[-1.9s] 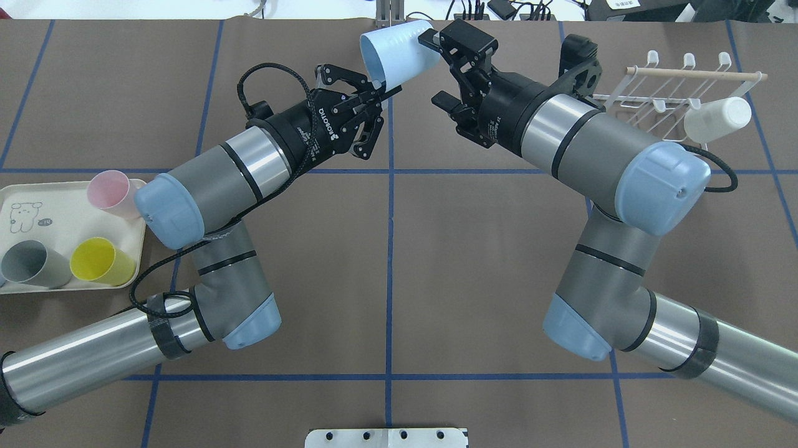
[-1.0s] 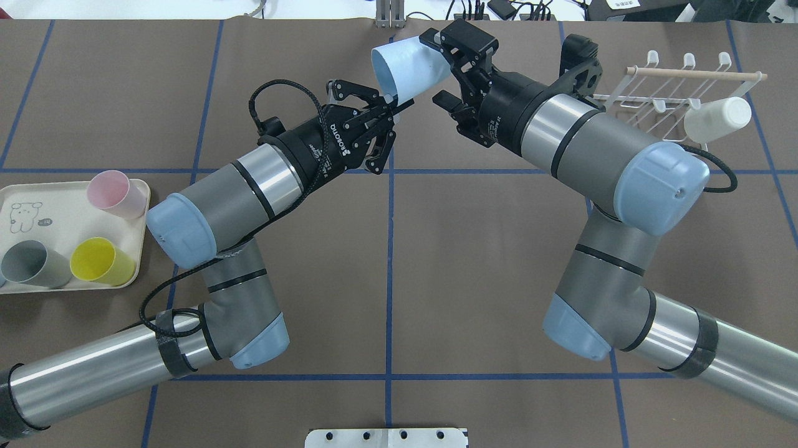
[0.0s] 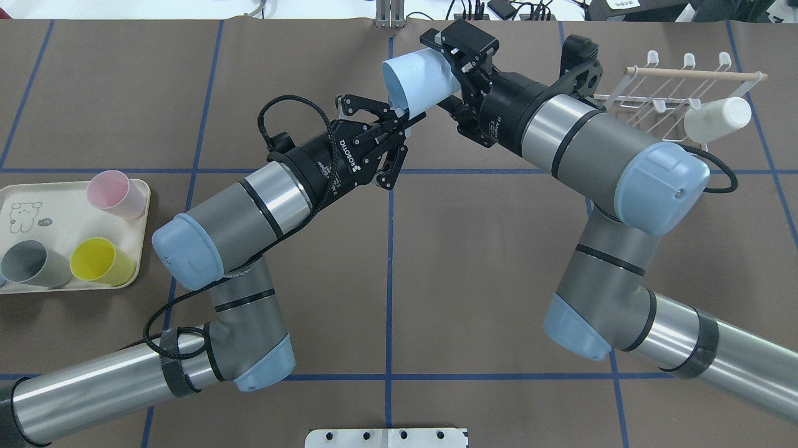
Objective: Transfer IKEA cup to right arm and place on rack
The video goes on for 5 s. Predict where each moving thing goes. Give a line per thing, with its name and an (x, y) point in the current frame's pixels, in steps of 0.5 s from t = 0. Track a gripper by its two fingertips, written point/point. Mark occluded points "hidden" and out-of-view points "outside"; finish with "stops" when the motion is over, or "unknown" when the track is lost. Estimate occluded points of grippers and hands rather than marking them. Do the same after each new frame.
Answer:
light blue cup: (421, 82) (422, 84) (423, 86) (424, 85) (441, 64) (519, 37) (623, 18) (734, 36) (738, 45) (726, 72) (716, 86)
robot's left gripper: (422, 110)/(421, 108) (423, 113)/(422, 111) (424, 114)/(423, 112) (431, 123)/(423, 104) (431, 147)/(407, 85) (425, 140)/(404, 77) (411, 122)/(403, 61) (382, 119)/(395, 69) (328, 115)/(348, 71) (320, 115)/(339, 71) (319, 116)/(339, 73)
robot's right gripper: (426, 38)/(438, 94) (426, 38)/(437, 93) (426, 40)/(437, 94) (424, 47)/(433, 86) (439, 25)/(446, 67) outside/(528, 3) outside/(643, 0) (730, 2)/(764, 14) (734, 15)/(773, 23) (712, 50)/(752, 56) (701, 66)/(741, 71)

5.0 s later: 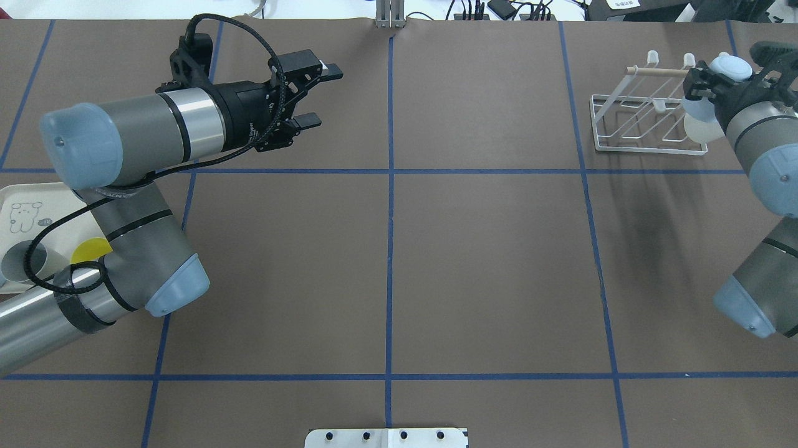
light blue cup: (716, 86) (715, 90) (713, 94) (707, 98) (703, 100) (703, 102) (702, 105) (681, 122) stops
robot's left gripper: (319, 116)/(339, 73) (319, 117)/(339, 75) (318, 119)/(338, 77) (316, 123)/(335, 82) (315, 124)/(335, 83) (315, 125)/(335, 84) (315, 125)/(335, 84) (315, 125)/(335, 83) (312, 122)/(332, 80) (248, 106)/(276, 69) (131, 126)/(168, 109)
robot's right gripper: (702, 66)/(741, 70) (701, 69)/(741, 72) (700, 73)/(741, 76) (695, 77)/(734, 79) (691, 80)/(730, 82) (692, 81)/(731, 84) (692, 81)/(732, 83) (687, 83)/(743, 85) (685, 68)/(742, 71) (677, 53)/(735, 60) (622, 37)/(664, 67)

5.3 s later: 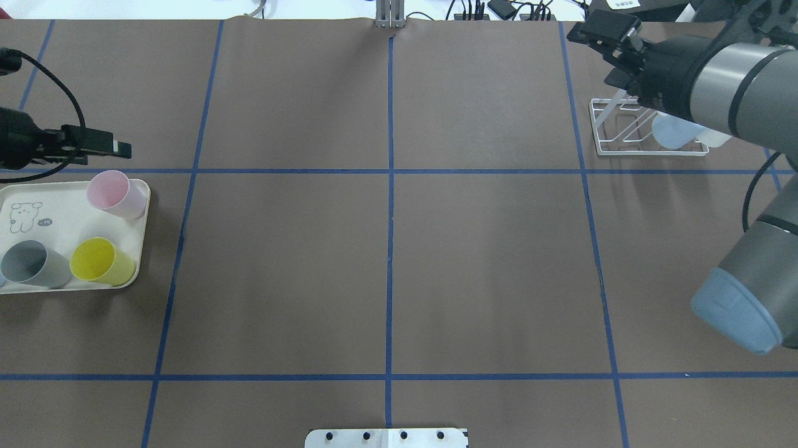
pink cup: (116, 194) (116, 194) (116, 194) (116, 194) (116, 194) (116, 194) (116, 194) (116, 194) (116, 195) (105, 189) (150, 141)
robot's left gripper: (90, 157)/(131, 152) (58, 170)/(102, 177) (55, 162)/(99, 169) (60, 163)/(102, 170) (62, 163)/(103, 170) (63, 163)/(104, 171) (69, 173)/(109, 181) (75, 185)/(114, 194) (96, 191)/(104, 193) (88, 186)/(89, 186) (66, 127)/(68, 128)
robot's right gripper: (571, 35)/(606, 75) (501, 47)/(533, 93) (484, 51)/(517, 97) (481, 54)/(514, 99) (481, 53)/(514, 98) (482, 52)/(515, 97) stops

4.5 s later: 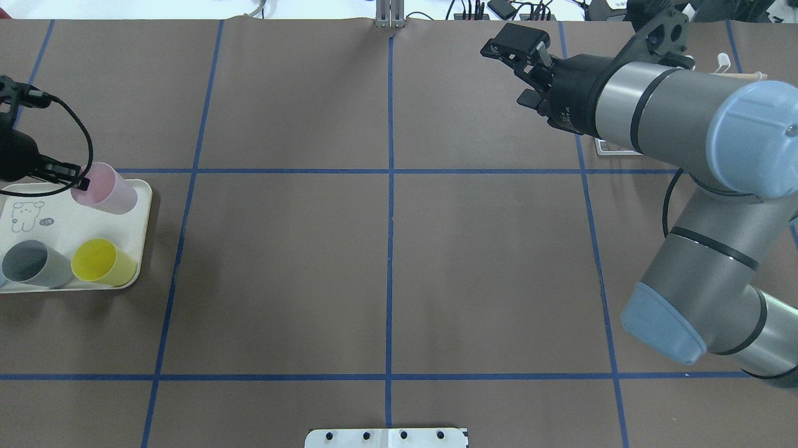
pink cup: (104, 188) (154, 137) (204, 86) (257, 60) (301, 45) (353, 39) (384, 40) (405, 41) (418, 57) (428, 69) (434, 75)
robot's left gripper: (85, 183)/(86, 183) (69, 122)/(70, 122) (163, 80)/(164, 79) (246, 82)/(246, 80) (289, 72)/(289, 70) (348, 70)/(347, 68) (382, 71)/(382, 69) (402, 74)/(401, 72) (414, 91)/(413, 89) (427, 101)/(426, 99) (438, 110)/(437, 108)
robot's right gripper: (487, 51)/(521, 95) (487, 50)/(520, 95) (484, 50)/(517, 96) (482, 47)/(514, 95) (476, 36)/(501, 90) (461, 36)/(477, 94) (456, 40)/(471, 99) (453, 44)/(469, 103) (452, 46)/(468, 104) (451, 47)/(467, 105) (446, 48)/(462, 105)

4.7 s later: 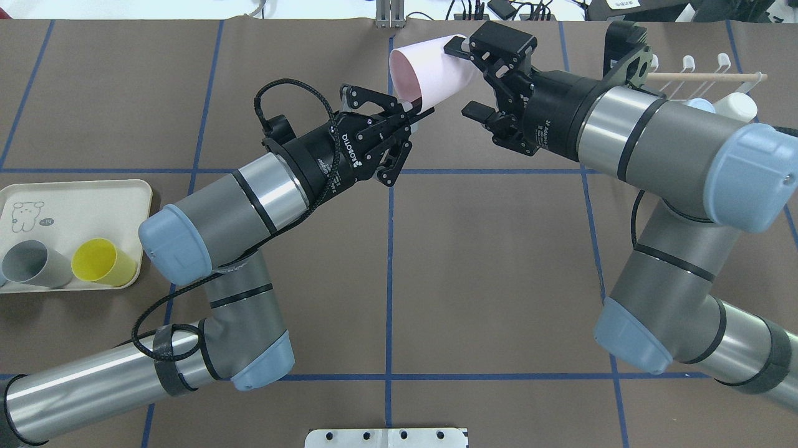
pink cup: (431, 72) (435, 76) (438, 81) (442, 84) (481, 45) (550, 26) (595, 34) (627, 47) (658, 60) (660, 72) (655, 85)
robot's left gripper: (430, 104)/(430, 102) (441, 111)/(441, 109) (447, 110)/(447, 108) (455, 132)/(440, 80) (450, 138)/(430, 72) (425, 127)/(416, 66) (368, 114)/(375, 63) (328, 119)/(342, 78) (321, 122)/(336, 83) stops
robot's right gripper: (450, 48)/(466, 105) (445, 48)/(461, 105) (444, 50)/(458, 103) (441, 47)/(453, 91) (476, 9)/(485, 56) outside/(568, 27) outside/(644, 17) (648, 21)/(690, 33) (652, 50)/(696, 57) (651, 66)/(693, 73) (652, 73)/(693, 79)

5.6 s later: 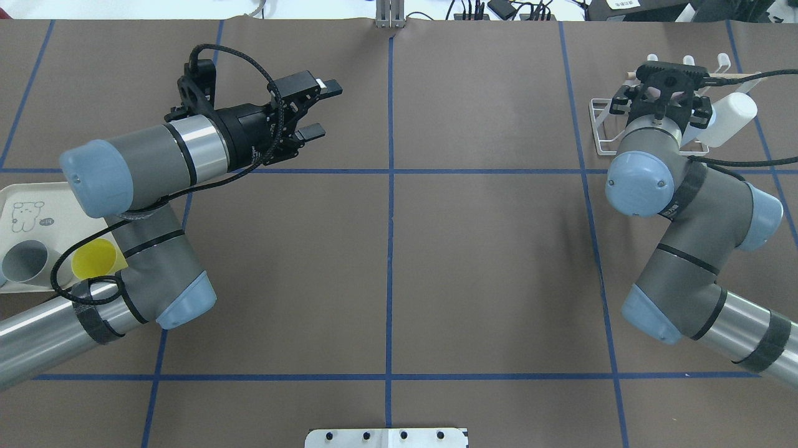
pink cup: (648, 100) (644, 111) (643, 121) stops
robot's left gripper: (324, 127)/(339, 88) (323, 127)/(338, 88) (322, 124)/(337, 86) (305, 104)/(325, 67) (192, 82)/(222, 56) (45, 136)/(85, 137) outside outside outside outside outside
robot's right gripper: (646, 85)/(686, 90) (640, 91)/(680, 97) (629, 89)/(683, 97) (615, 64)/(671, 78) (568, 41)/(616, 74) (526, 10)/(564, 60) (509, 5)/(540, 61) (501, 13)/(529, 67) stops

